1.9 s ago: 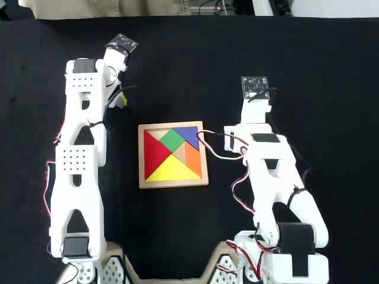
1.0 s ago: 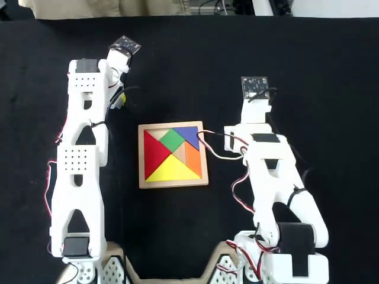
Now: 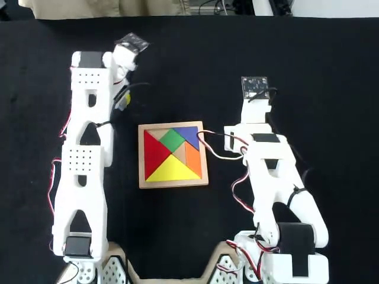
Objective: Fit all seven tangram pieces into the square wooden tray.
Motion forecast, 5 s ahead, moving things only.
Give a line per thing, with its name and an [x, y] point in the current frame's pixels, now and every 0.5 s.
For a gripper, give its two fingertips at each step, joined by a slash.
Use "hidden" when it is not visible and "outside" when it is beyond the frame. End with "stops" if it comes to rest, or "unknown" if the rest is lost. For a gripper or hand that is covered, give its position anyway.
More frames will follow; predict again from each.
left gripper: [127, 105]/[122, 111] [158, 121]/[152, 124] [158, 134]/[153, 135] [158, 147]/[154, 147] [159, 159]/[155, 158] [152, 145]/[148, 145] [153, 142]/[150, 143] [169, 140]/[165, 140] [174, 136]/[169, 136] [167, 133]/[162, 133] [161, 128]/[156, 129]

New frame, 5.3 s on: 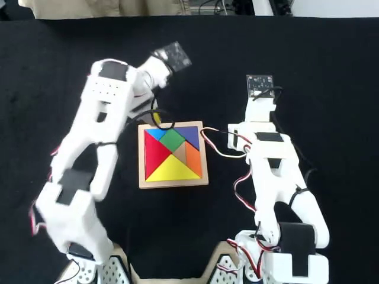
left gripper: [159, 124]/[155, 126] [121, 73]/[116, 85] [90, 111]/[44, 126] [76, 134]/[13, 146] [94, 142]/[55, 151] [110, 159]/[94, 173] [114, 172]/[106, 183] [117, 183]/[116, 191] stops
right gripper: [247, 140]/[254, 140] [252, 116]/[261, 116] [283, 122]/[303, 120] [289, 128]/[315, 125] [259, 136]/[280, 137] [243, 151]/[259, 157] [245, 169]/[256, 171] [246, 183]/[253, 182] stops

